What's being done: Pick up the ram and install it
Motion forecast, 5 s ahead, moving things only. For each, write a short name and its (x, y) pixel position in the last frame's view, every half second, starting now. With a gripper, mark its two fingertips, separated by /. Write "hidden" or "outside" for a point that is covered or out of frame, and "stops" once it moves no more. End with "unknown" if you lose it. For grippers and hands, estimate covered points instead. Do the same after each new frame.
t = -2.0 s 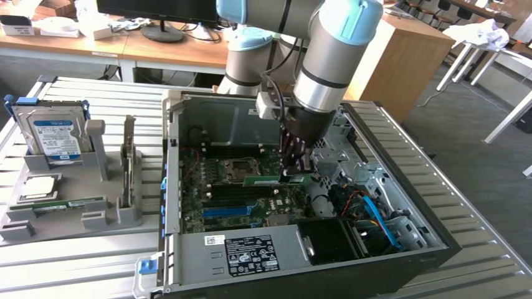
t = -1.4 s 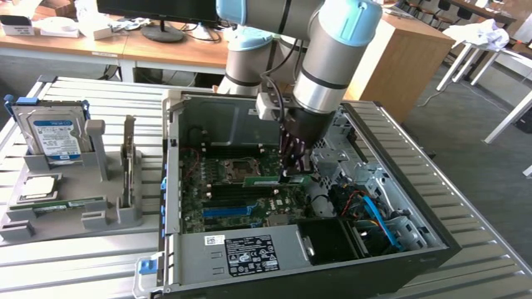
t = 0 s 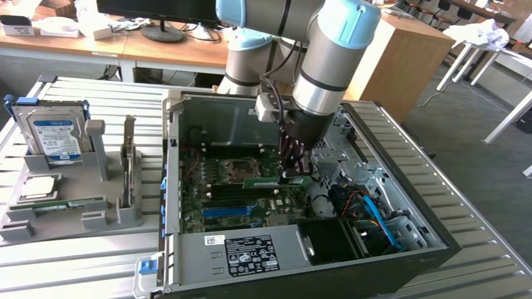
green RAM stick: (276, 182) (276, 182) (276, 183) (276, 184) (276, 184) (276, 184) (275, 184) (274, 184) (273, 185) (269, 185) (266, 186)

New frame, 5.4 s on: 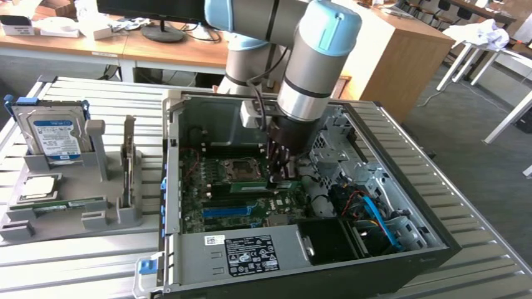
green RAM stick: (263, 186) (260, 186) (258, 185) (255, 185) (252, 185) (250, 186) (248, 187) stops
gripper: (270, 186)/(270, 187) (267, 186)/(267, 187) (265, 185)/(265, 186) (262, 185)/(263, 186) (259, 186)/(259, 187) (256, 186)/(257, 187) (255, 187)/(255, 188) stops

